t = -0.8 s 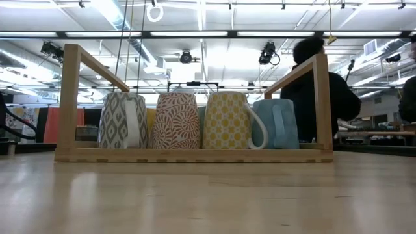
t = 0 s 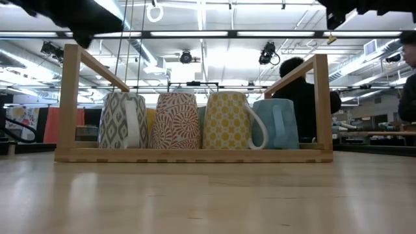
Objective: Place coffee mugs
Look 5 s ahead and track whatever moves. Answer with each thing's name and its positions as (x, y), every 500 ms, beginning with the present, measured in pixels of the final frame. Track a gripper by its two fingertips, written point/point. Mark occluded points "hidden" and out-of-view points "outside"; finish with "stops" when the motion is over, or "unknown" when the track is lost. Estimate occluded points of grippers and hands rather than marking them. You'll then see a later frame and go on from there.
robot's left gripper: (123, 28)/(122, 24) (124, 58)/(123, 57) (112, 48)/(111, 47) (110, 61)/(110, 60) (111, 61)/(111, 60) (111, 63)/(111, 63) (111, 67)/(110, 67) (110, 69)/(110, 68) (112, 62)/(111, 62) stops
robot's right gripper: outside outside/(305, 10) outside/(314, 8) (346, 1)/(334, 13) (327, 33)/(319, 42) (317, 64)/(313, 70) (316, 72)/(312, 79) (325, 69)/(317, 78) (325, 69)/(317, 78) (325, 68)/(317, 77) (328, 57)/(319, 66)

